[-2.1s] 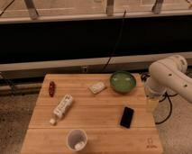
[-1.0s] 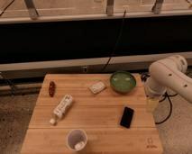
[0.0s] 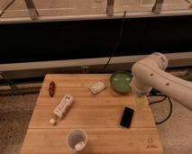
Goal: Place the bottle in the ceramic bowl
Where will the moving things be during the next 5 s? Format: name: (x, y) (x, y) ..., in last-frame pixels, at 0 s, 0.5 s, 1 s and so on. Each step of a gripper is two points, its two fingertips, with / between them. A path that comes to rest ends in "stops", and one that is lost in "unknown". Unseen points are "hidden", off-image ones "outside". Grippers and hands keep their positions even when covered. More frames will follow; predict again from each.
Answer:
robot's right gripper: (139, 109)/(132, 88) (134, 107)/(125, 87) (125, 105)/(114, 86) (117, 103)/(105, 84) (109, 102)/(96, 85) (104, 102)/(89, 85) (97, 102)/(82, 87) (91, 102)/(75, 88) (87, 102)/(70, 90) (83, 102)/(65, 92) (80, 101)/(62, 93)

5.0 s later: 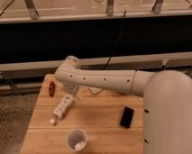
clear plastic bottle with white label: (62, 109) (62, 109) (62, 109) (62, 109) (62, 109) (62, 109) (62, 109) (63, 109) (64, 107) (67, 104) (71, 100)
robot's right gripper: (80, 101)/(62, 93) (78, 101)/(59, 94) (78, 101)/(59, 96) (76, 104)/(57, 100) (74, 106)/(55, 103) (73, 108)/(54, 105) (72, 109)/(56, 106) (68, 110)/(60, 108) (66, 106)/(65, 106) (69, 103)/(68, 102) (72, 100)/(71, 99)

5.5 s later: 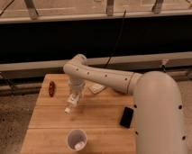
clear plastic bottle with white label: (75, 97) (80, 94) (88, 92) (95, 89) (102, 87) (107, 84) (111, 83) (113, 81) (115, 80) (117, 80) (118, 79)
robot's right gripper: (77, 97)/(76, 97) (83, 96)/(82, 95) (90, 93)/(89, 92) (97, 91)/(96, 90) (103, 89)/(102, 89) (108, 88)/(107, 87) (111, 86)/(110, 85) (113, 85)/(112, 84) (115, 83)/(114, 82) (116, 82)/(116, 82) (118, 82)/(117, 81)

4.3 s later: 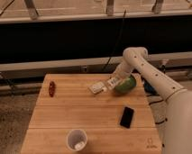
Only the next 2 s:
clear plastic bottle with white label: (116, 80) (118, 79) (119, 79) stops
robot's right gripper: (116, 83)/(115, 82) (117, 82)/(116, 81) (119, 82)/(118, 81) (122, 84)/(117, 79) (127, 87)/(115, 75)

